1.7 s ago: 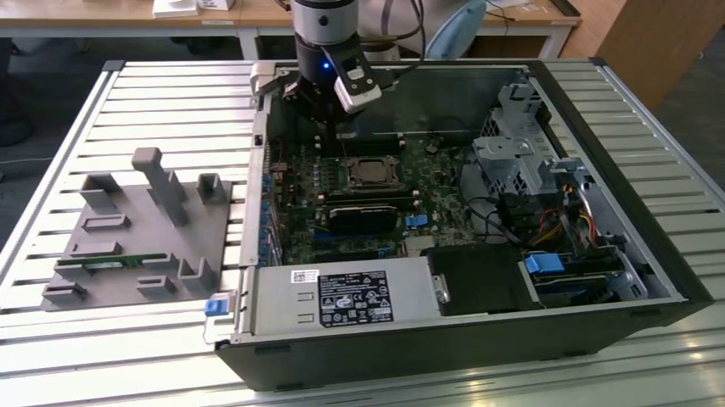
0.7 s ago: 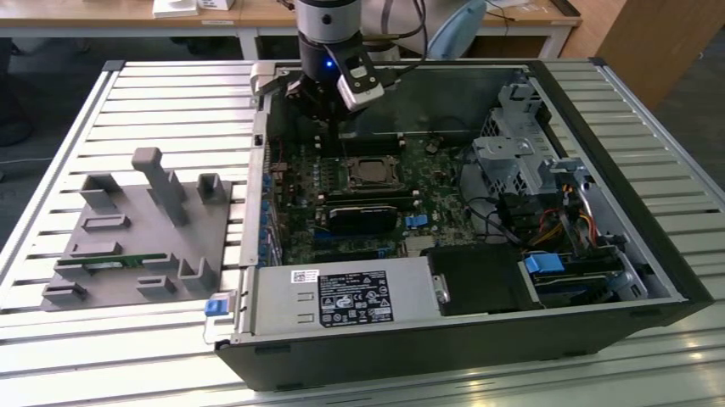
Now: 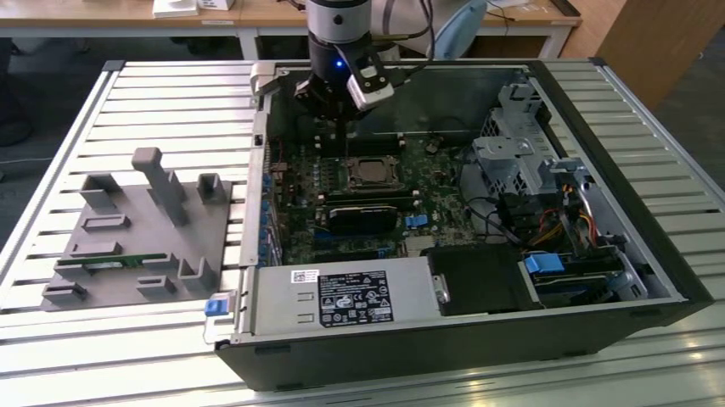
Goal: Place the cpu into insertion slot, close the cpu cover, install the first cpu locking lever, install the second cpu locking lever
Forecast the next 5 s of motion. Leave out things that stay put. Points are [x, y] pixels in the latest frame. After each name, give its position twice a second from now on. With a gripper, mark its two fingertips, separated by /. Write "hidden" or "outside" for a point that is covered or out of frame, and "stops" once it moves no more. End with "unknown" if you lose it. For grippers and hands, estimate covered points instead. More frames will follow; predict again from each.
metal cpu locking lever: [347, 138] [359, 146] [366, 150] stops

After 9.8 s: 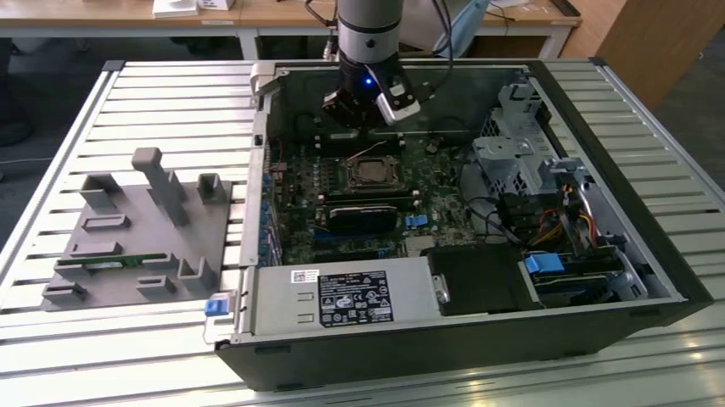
gripper: [363, 147]/[363, 147] [365, 147]/[365, 147] [367, 148]/[366, 148] [374, 150]/[374, 150] [376, 151]/[376, 151] [376, 152]/[376, 152] [376, 153]/[376, 153] stops

